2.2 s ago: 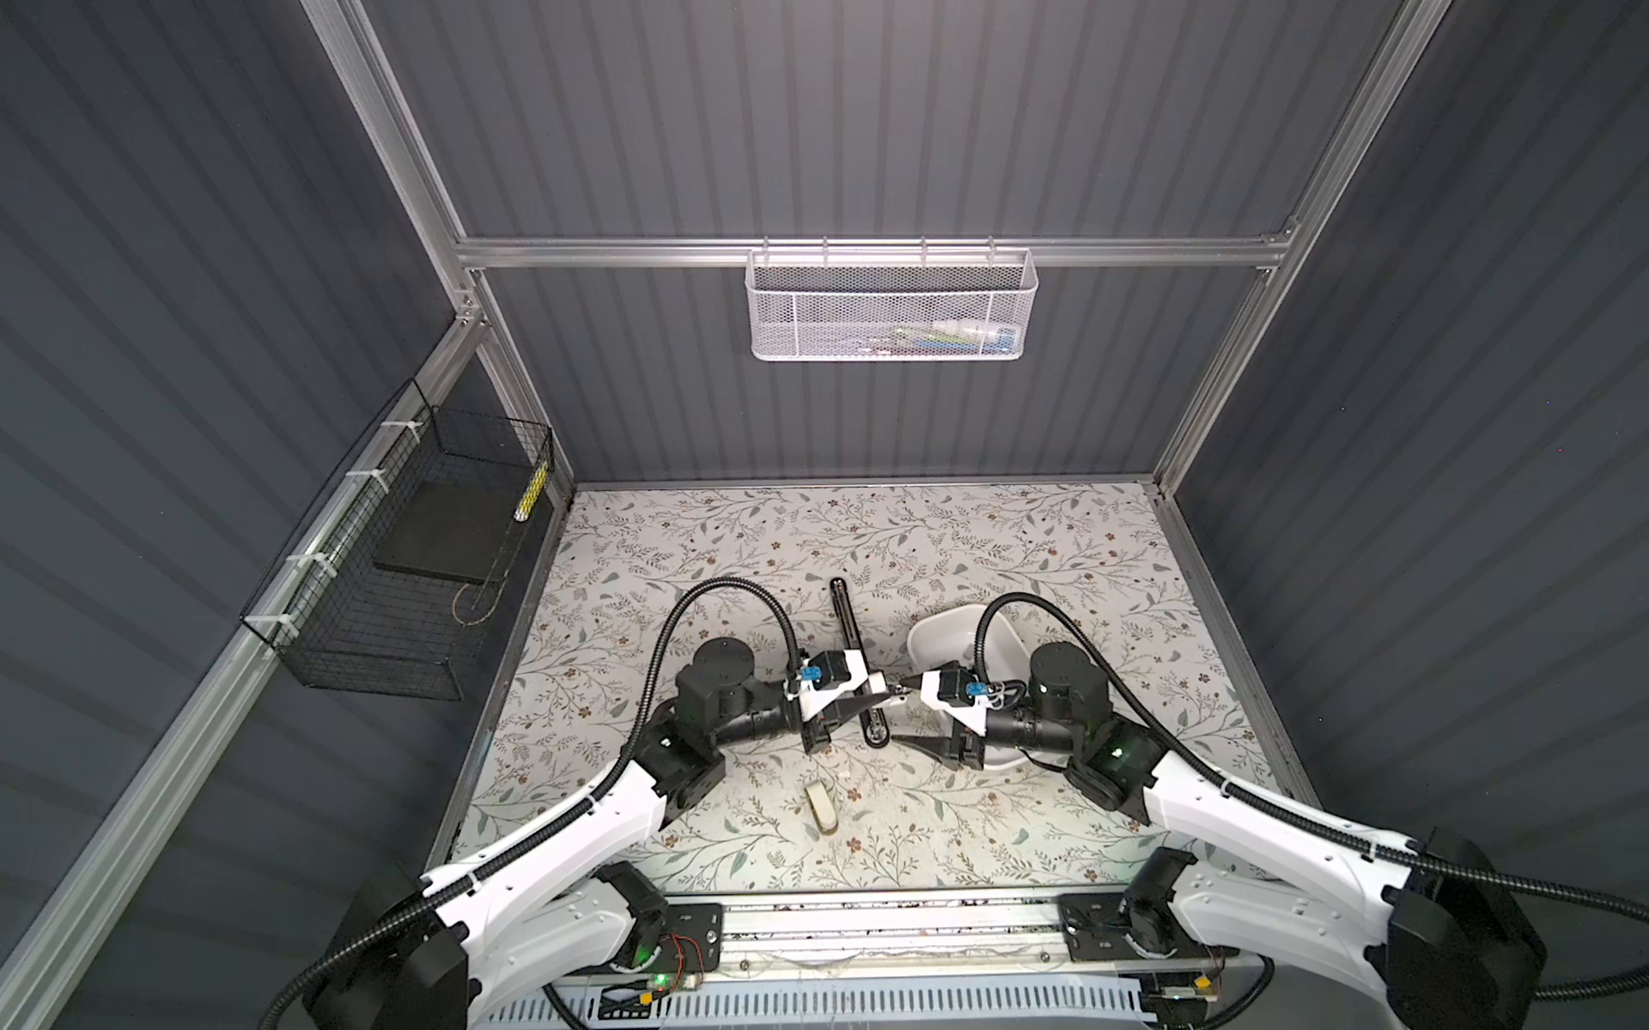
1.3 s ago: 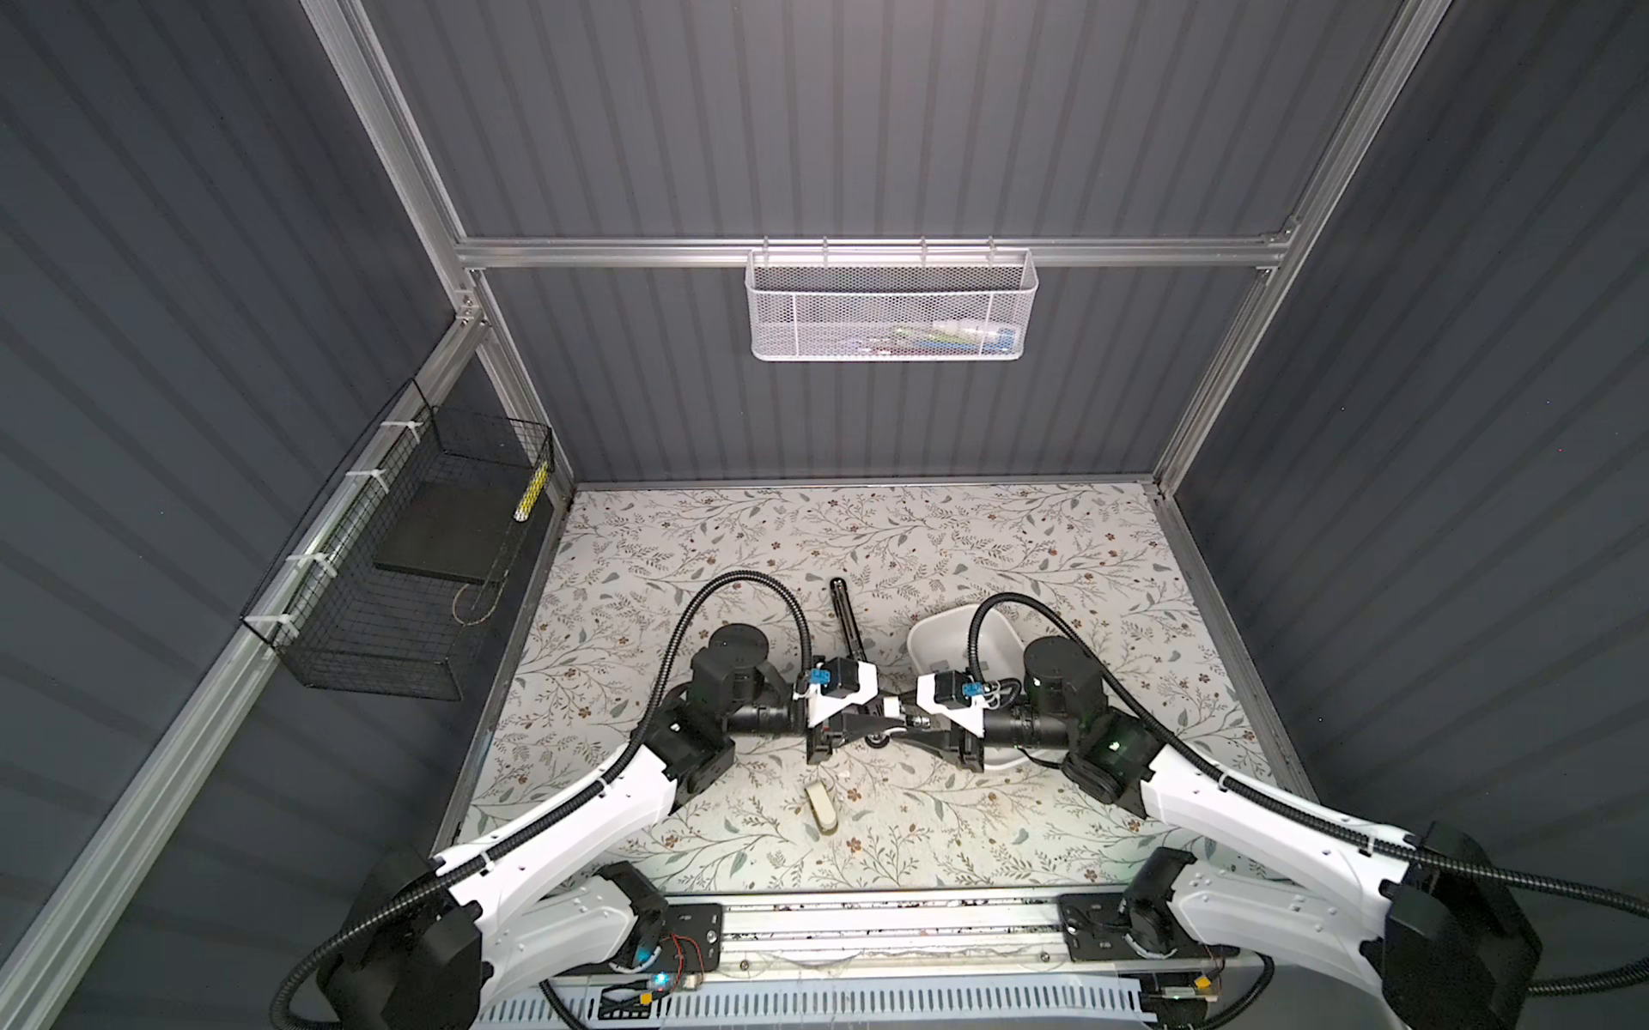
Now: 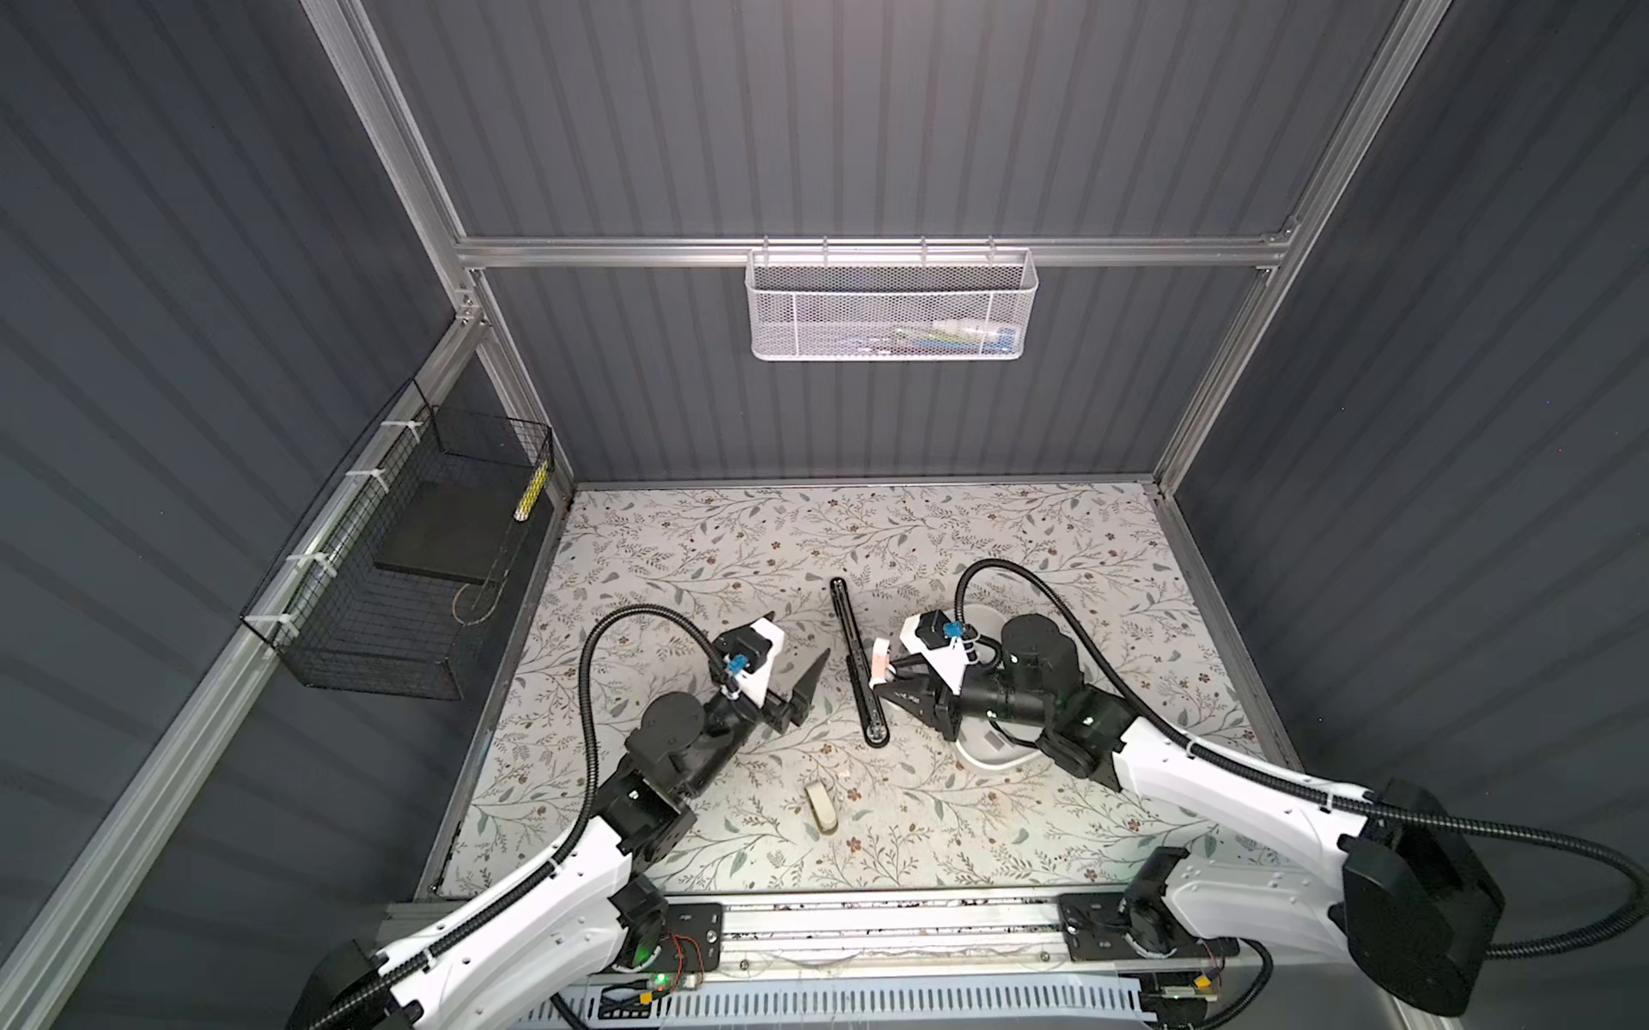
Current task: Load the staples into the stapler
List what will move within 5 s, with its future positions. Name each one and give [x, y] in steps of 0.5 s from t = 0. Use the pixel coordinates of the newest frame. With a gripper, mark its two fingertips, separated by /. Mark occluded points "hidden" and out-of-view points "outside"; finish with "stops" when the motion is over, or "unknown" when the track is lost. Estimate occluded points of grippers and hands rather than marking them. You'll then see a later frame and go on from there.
small pink stapler: [881, 662] [853, 651] [837, 657] hidden hidden hidden hidden [840, 695] [840, 695] hidden [840, 695]
robot's left gripper: [773, 615]/[825, 650] [719, 609]/[789, 625] [659, 628]/[733, 610] [653, 631]/[727, 610] [653, 632]/[727, 611] [653, 632]/[727, 612] [662, 621]/[737, 607] [750, 527]/[828, 549] [848, 564]/[864, 625] [867, 769]/[836, 808] [848, 811]/[821, 836]
robot's right gripper: [876, 688]/[882, 671] [850, 679]/[859, 666] [830, 685]/[846, 678] [827, 703]/[843, 697] [839, 701]/[855, 695] [831, 705]/[847, 699] [822, 711]/[856, 696] [858, 653]/[908, 635] [927, 620]/[986, 613] [947, 613]/[1013, 613] [950, 612]/[1015, 613]

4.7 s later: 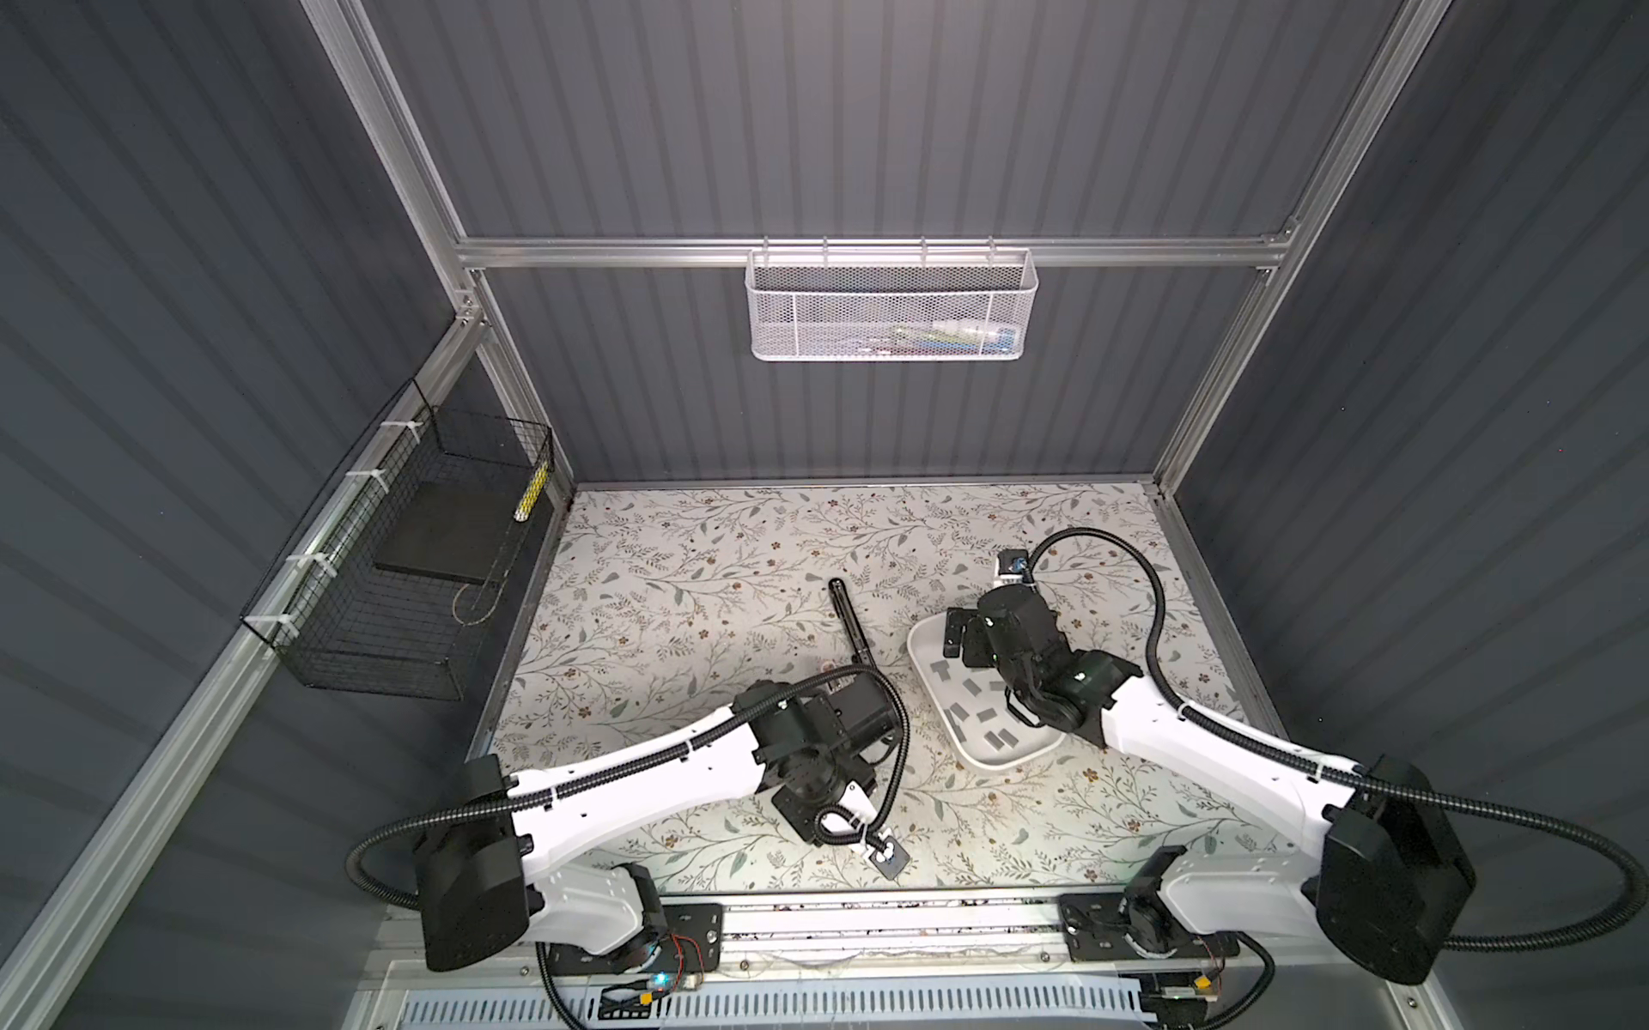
robot's left gripper: [856, 801]/[828, 830] [842, 810]/[815, 835] [830, 808]/[804, 830] [828, 806]/[809, 822] [847, 788]/[834, 800] [931, 630]/[940, 648] [882, 678]/[892, 693] stops
robot's right gripper: [951, 612]/[1016, 613] [947, 613]/[1012, 614] [942, 614]/[1006, 614] [940, 616]/[1003, 617] [948, 611]/[1012, 614] [998, 586]/[1067, 604] [988, 594]/[1041, 605] [957, 604]/[988, 599] [919, 655]/[944, 643] [912, 663]/[936, 655] [908, 669]/[931, 661]

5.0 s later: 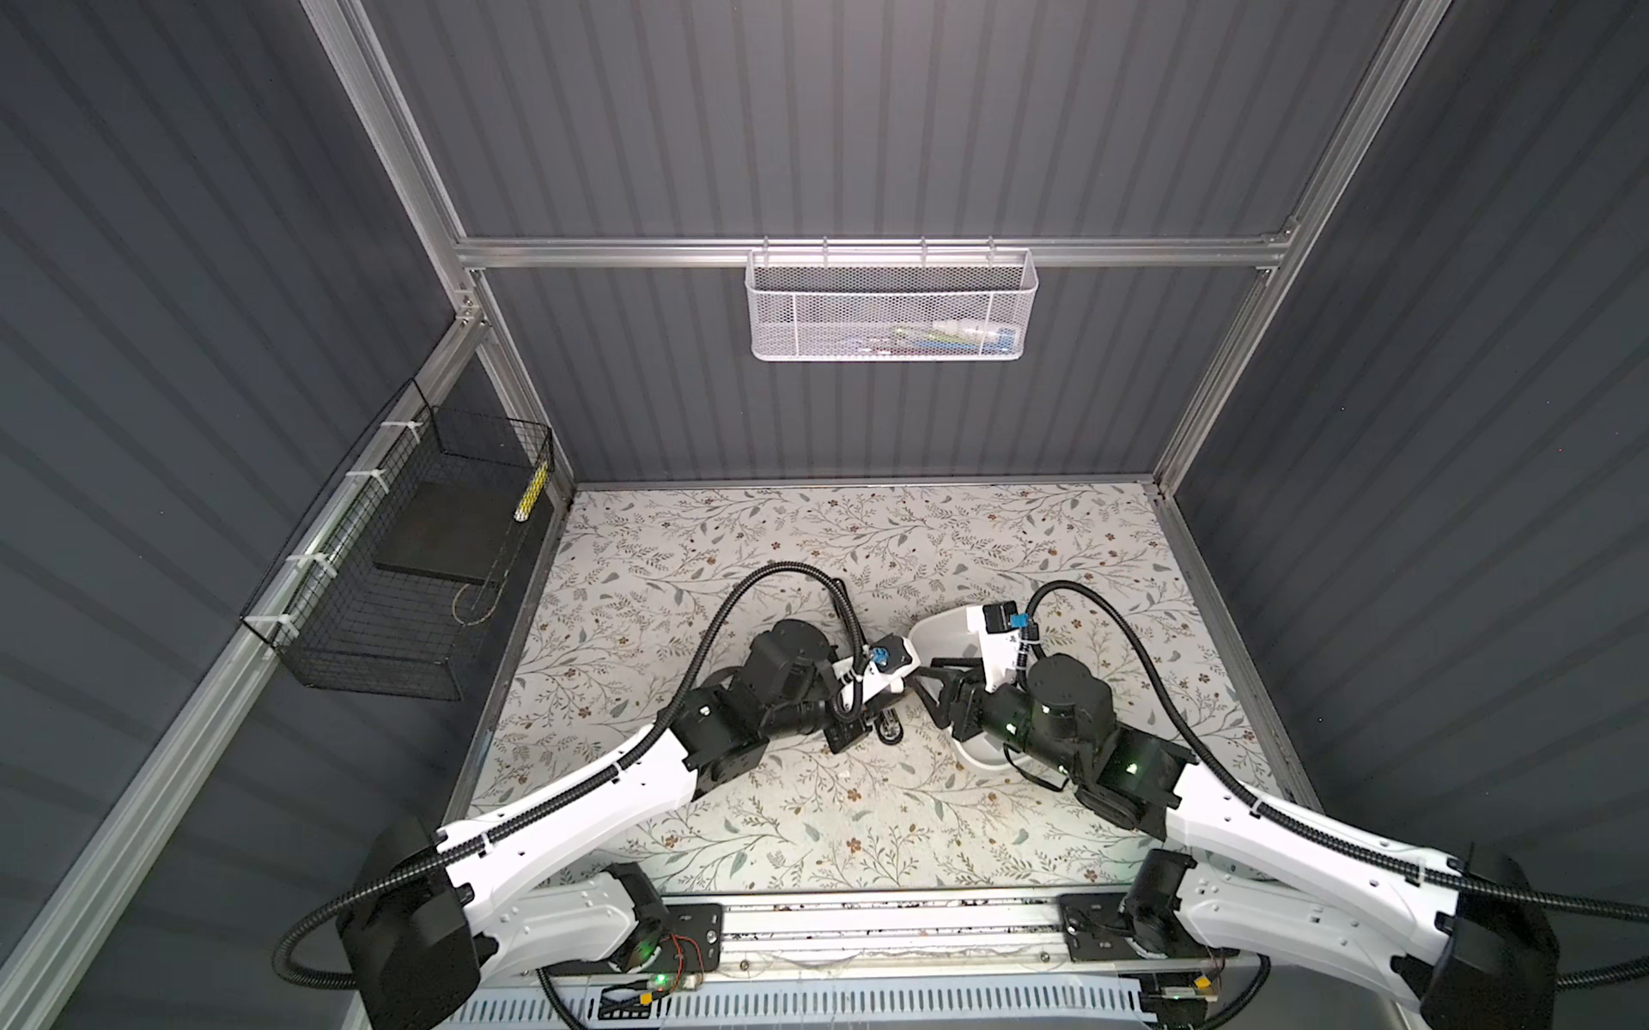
small beige stapler: [899, 682] [899, 680] [895, 679] [886, 675] [879, 674] [888, 697] [889, 707] [889, 708] [884, 704] [884, 681] [850, 671]
robot's left gripper: [893, 679]/[900, 696] [893, 678]/[901, 695] [887, 679]/[895, 696] [884, 669]/[893, 686] [863, 646]/[871, 662] [885, 681]/[888, 700] [889, 698]/[890, 717] [890, 701]/[890, 721] [888, 699]/[889, 718] [854, 640]/[876, 690] [692, 594]/[768, 603]
robot's right gripper: [907, 670]/[931, 662] [911, 672]/[926, 667] [912, 670]/[918, 669] [919, 671]/[941, 666] [899, 704]/[933, 660] [897, 752]/[911, 694] [889, 748]/[899, 695] [881, 737]/[888, 697] [876, 731]/[879, 708] [870, 708]/[878, 690] [849, 691]/[864, 682]

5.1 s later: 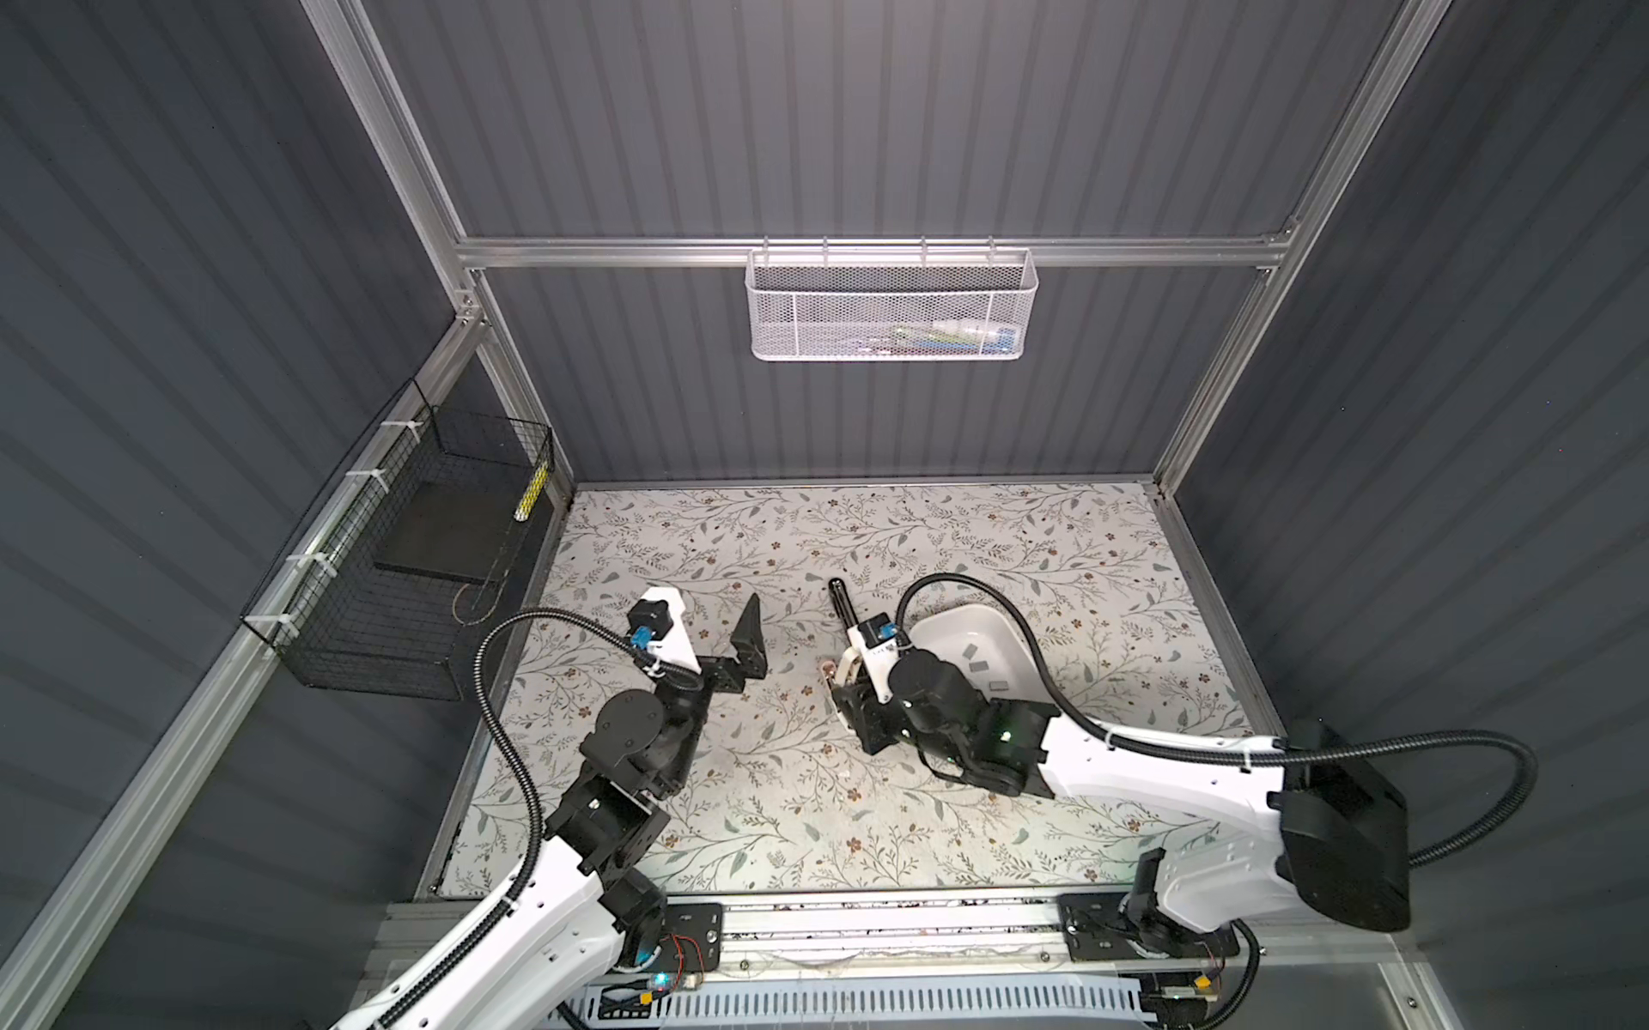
small beige stapler: [845, 669] hidden hidden hidden hidden hidden hidden [809, 736] stops
robot's left gripper: [680, 595]/[756, 599] [659, 604]/[735, 596] [654, 605]/[731, 596] [655, 605]/[732, 596] [651, 606]/[728, 597] [652, 609]/[728, 599] [656, 610]/[732, 600] [670, 602]/[746, 594] [671, 571]/[736, 560] [699, 558]/[761, 559] [696, 554]/[759, 555]
robot's right gripper: [834, 694]/[849, 685] [792, 714]/[808, 706] [796, 714]/[811, 707] [785, 716]/[800, 709] [800, 740]/[816, 733] [781, 751]/[839, 728] [776, 726]/[837, 701] [819, 702]/[881, 679] [922, 628]/[988, 628] [957, 633]/[976, 638] [964, 634]/[983, 639]

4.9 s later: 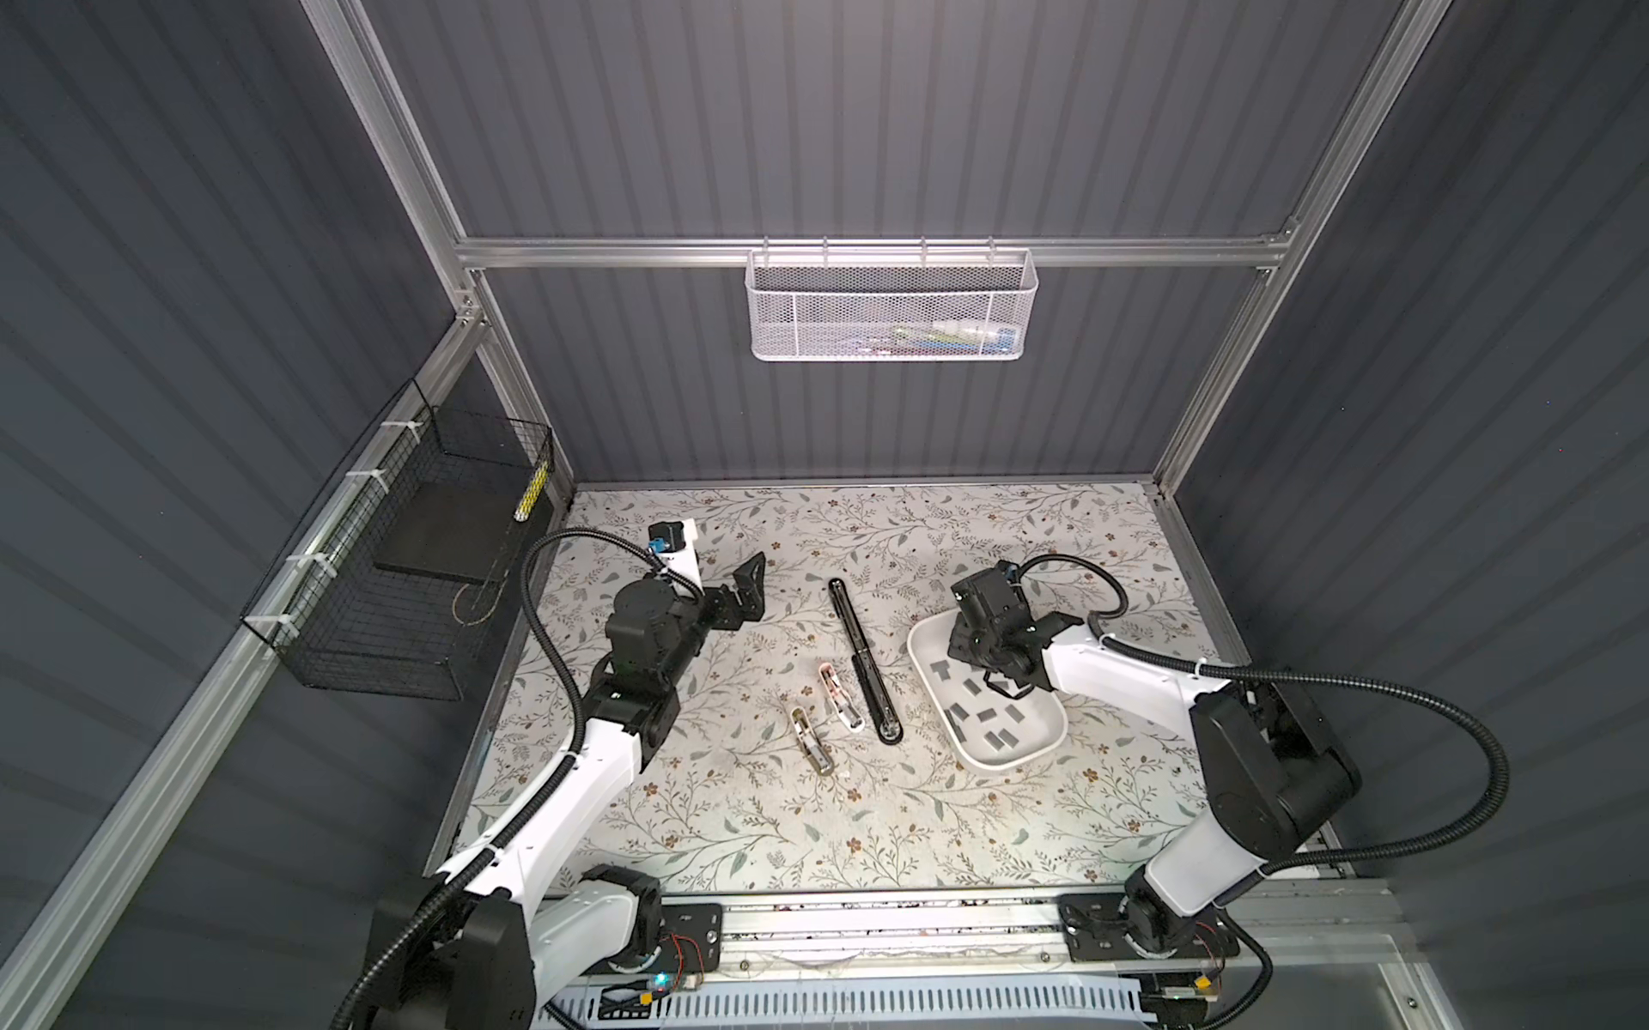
robot's right gripper: [964, 635]/[983, 641] [963, 642]/[982, 647] [962, 646]/[980, 651] [961, 642]/[978, 646] [964, 640]/[978, 644] [965, 641]/[977, 644] [966, 641]/[974, 643] [970, 642]/[977, 644] [961, 624]/[967, 625] [924, 644]/[930, 642] [889, 668]/[895, 666]

